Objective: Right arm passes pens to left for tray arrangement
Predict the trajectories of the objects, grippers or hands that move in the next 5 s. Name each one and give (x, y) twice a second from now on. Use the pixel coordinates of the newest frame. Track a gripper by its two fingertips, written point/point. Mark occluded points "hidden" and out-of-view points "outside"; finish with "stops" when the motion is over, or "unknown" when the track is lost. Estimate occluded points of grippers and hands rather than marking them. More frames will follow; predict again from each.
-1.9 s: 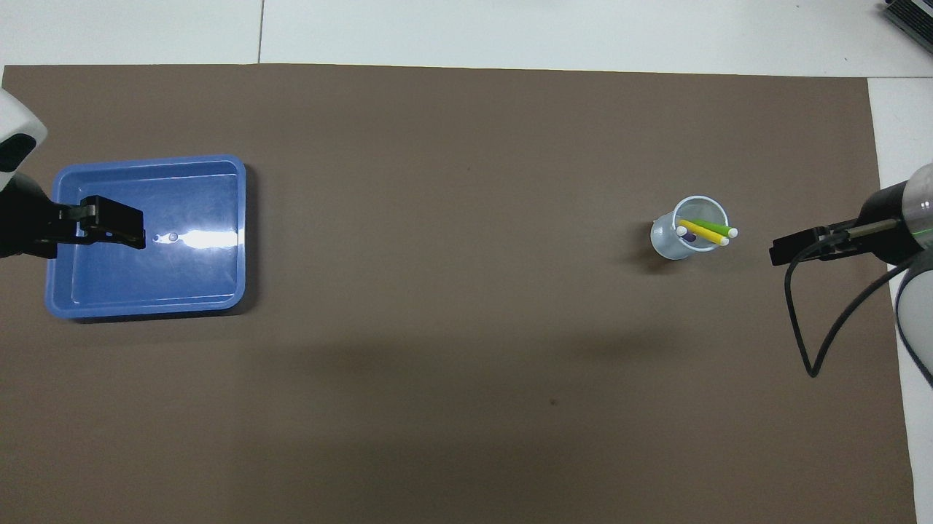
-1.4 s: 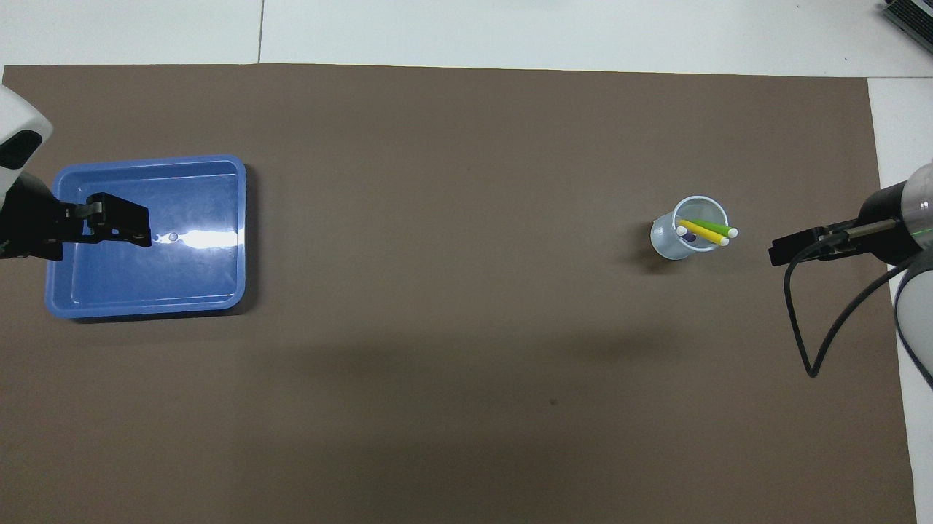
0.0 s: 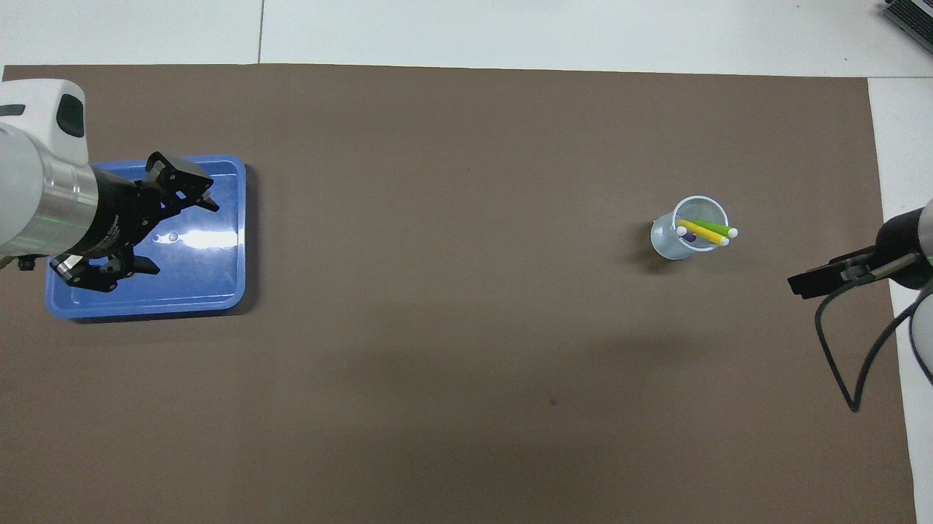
robot's left gripper: (208, 204)/(153, 262) (241, 187)/(217, 261) (265, 186)/(261, 263) (335, 200)/(336, 272) (371, 202)/(379, 271) (375, 203)/(383, 270) (405, 218)/(410, 286) stops
robot's right gripper: (860, 261)/(795, 284) (851, 251)/(785, 274) (766, 226)/(701, 239) (710, 206)/(655, 232) (717, 198)/(672, 237) (705, 201)/(670, 239) (696, 212)/(672, 238) (692, 216)/(673, 237) (690, 220)/(674, 237) stops

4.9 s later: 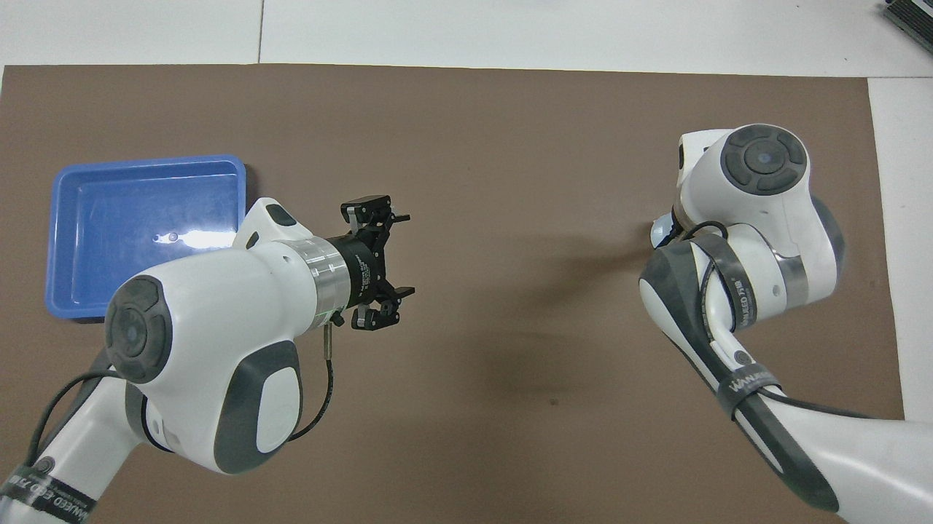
purple pen: hidden hidden hidden (740, 237) (699, 225) (597, 206) (523, 210) (501, 215) stops
robot's left gripper: (402, 216)/(407, 283) (402, 215)/(407, 282) (400, 209)/(412, 276) (400, 209)/(412, 275) (400, 207)/(413, 274) (413, 204)/(429, 272) (471, 199)/(493, 269) (481, 198)/(504, 268) (483, 197)/(503, 256) (488, 205)/(502, 243) (486, 208)/(491, 221)
robot's right gripper: (685, 225)/(676, 235) (687, 224)/(679, 233) (723, 217)/(714, 225) (764, 218)/(753, 227) (719, 212)/(708, 215) (630, 193)/(620, 188) (540, 205)/(530, 198) (529, 207)/(519, 199) stops

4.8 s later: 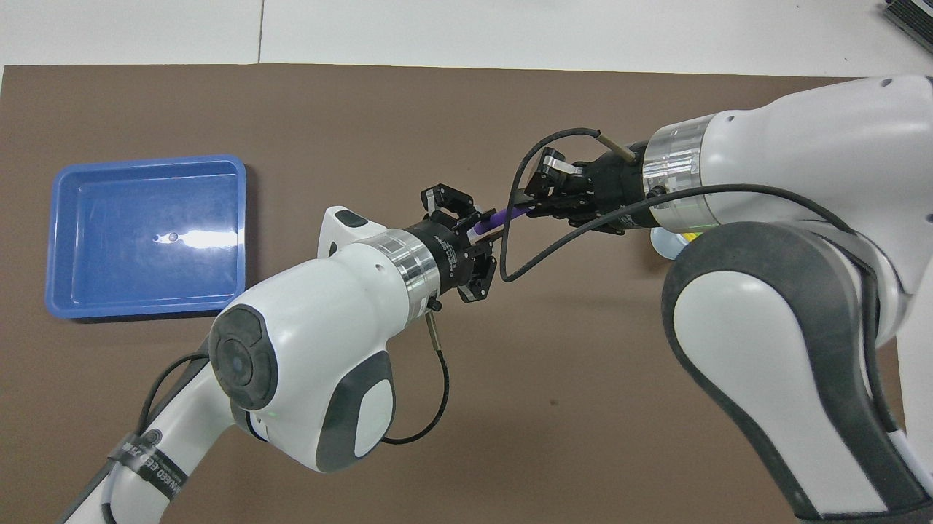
purple pen: (501, 217) (499, 217) (501, 222) (438, 211) (348, 213) (242, 227) (137, 240) (109, 237) (68, 232) (78, 229) (96, 229)
robot's left gripper: (489, 209)/(496, 228) (486, 209)/(491, 221) (490, 212)/(495, 225) (424, 197)/(427, 210) (309, 190)/(308, 203) (238, 206)/(232, 216) (138, 223)/(127, 228) (83, 230)/(70, 231) (72, 224)/(60, 224) (93, 221)/(82, 221) (104, 220)/(94, 221)
robot's right gripper: (530, 207)/(519, 200) (529, 209)/(517, 201) (560, 217)/(513, 186) (650, 208)/(598, 192) (730, 197)/(676, 210) (712, 212)/(666, 230) (707, 230)/(664, 247) (713, 233)/(671, 250) (710, 235)/(668, 248) stops

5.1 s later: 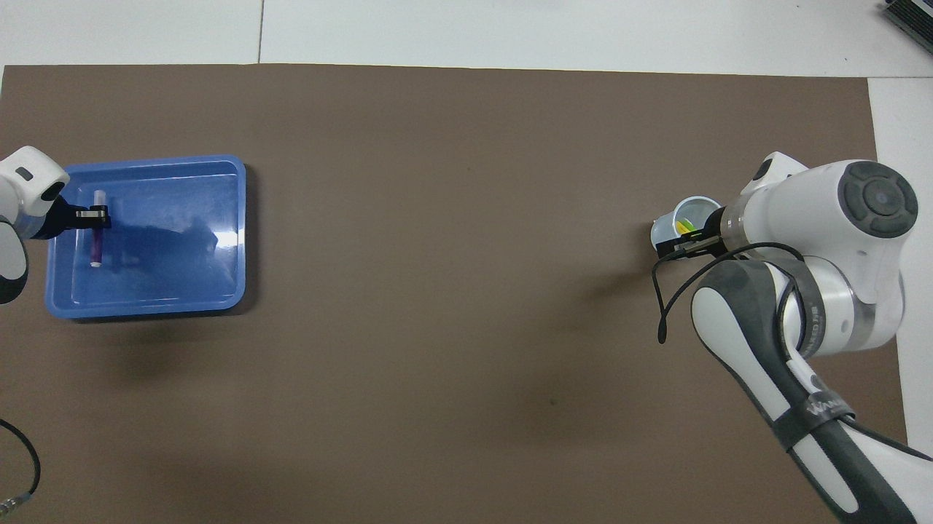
robot's left gripper: (105, 220)/(94, 220) (113, 217)/(90, 219) (106, 211)/(80, 213) (109, 203)/(83, 209) (166, 204)/(139, 220) (223, 202)/(201, 227) (301, 216)/(287, 246) (372, 220)/(362, 259) (387, 212)/(380, 252) (390, 216)/(384, 256) (393, 217)/(387, 257)
robot's right gripper: (704, 237)/(661, 248) (699, 232)/(657, 244) (709, 225)/(669, 248) (719, 209)/(687, 245) (708, 218)/(681, 259) (717, 212)/(697, 256) (710, 213)/(691, 257) (700, 218)/(686, 253) (697, 221)/(686, 251) (698, 226)/(688, 253) (697, 230)/(688, 253)

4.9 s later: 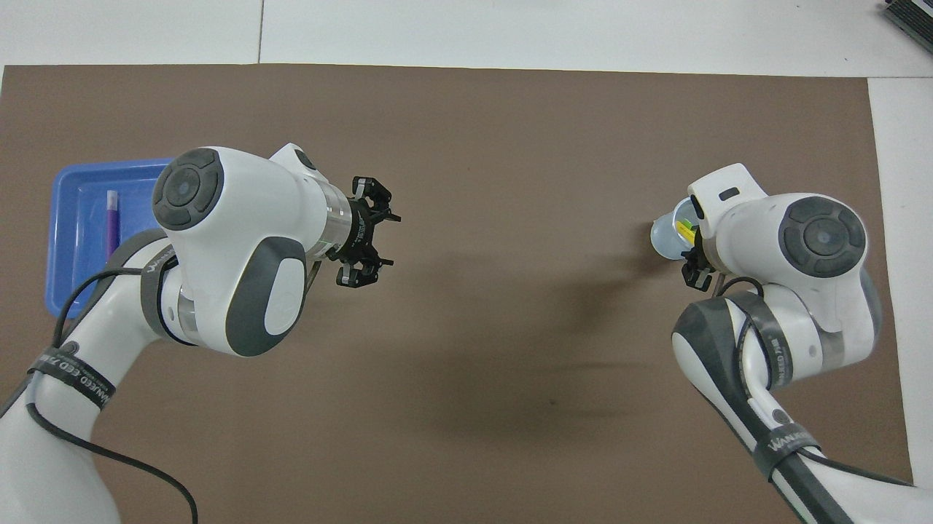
yellow pen: (690, 236) (690, 236) (690, 236) (690, 236) (692, 236) (694, 236) (700, 235) (730, 233) (755, 231) (713, 217) (611, 191)
robot's left gripper: (393, 217)/(387, 258) (392, 216)/(386, 256) (391, 217)/(385, 257) (390, 217)/(385, 257) (390, 216)/(385, 256) (390, 216)/(384, 256) (390, 214)/(385, 255) (402, 214)/(397, 256) (412, 207)/(407, 252) (424, 197)/(422, 243) (458, 189)/(458, 238)
robot's right gripper: (697, 230)/(688, 253) (697, 230)/(688, 252) (696, 232)/(689, 251) (696, 234)/(690, 250) (700, 235)/(696, 246) (700, 234)/(696, 245) (715, 231)/(711, 241) (758, 227)/(753, 239) (790, 228)/(783, 240) (733, 216)/(723, 223) (630, 190)/(620, 191)

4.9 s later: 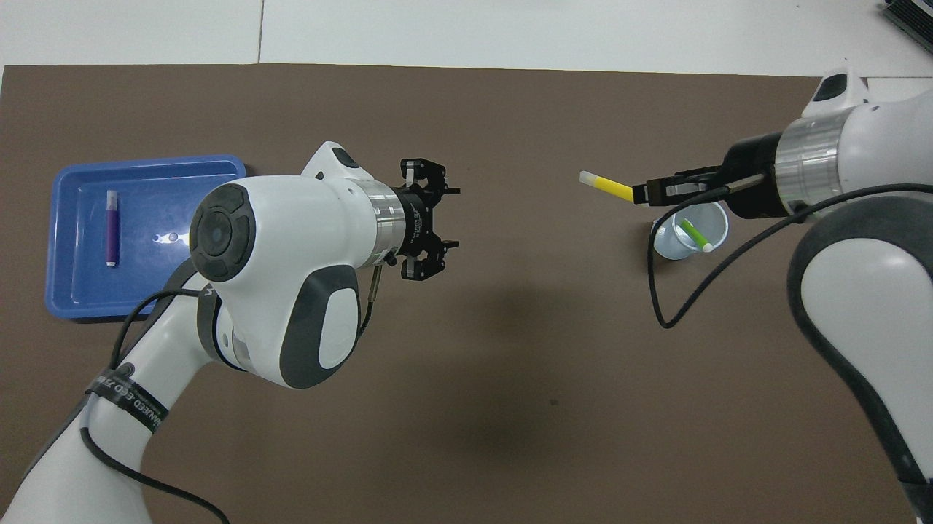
yellow pen: (622, 191) (554, 194) (491, 196) (491, 196) (491, 196) (492, 199) (492, 202) (469, 201) (415, 199) (328, 193) (247, 200)
robot's left gripper: (451, 189)/(450, 238) (495, 178)/(496, 228) (506, 178)/(508, 220) (486, 184)/(487, 212) (488, 183)/(490, 211) (490, 190)/(491, 202) (490, 189)/(491, 201) (486, 186)/(487, 198) (431, 191)/(430, 202) (342, 184)/(339, 195) (258, 196)/(252, 205)
robot's right gripper: (648, 193)/(638, 195) (544, 191)/(533, 188) (520, 197)/(510, 194) (520, 197)/(510, 194) (520, 197)/(510, 194) (521, 198)/(511, 195) (525, 199)/(508, 194) (560, 205)/(505, 189) (660, 199)/(602, 194) (717, 216)/(657, 223) (714, 223)/(653, 234)

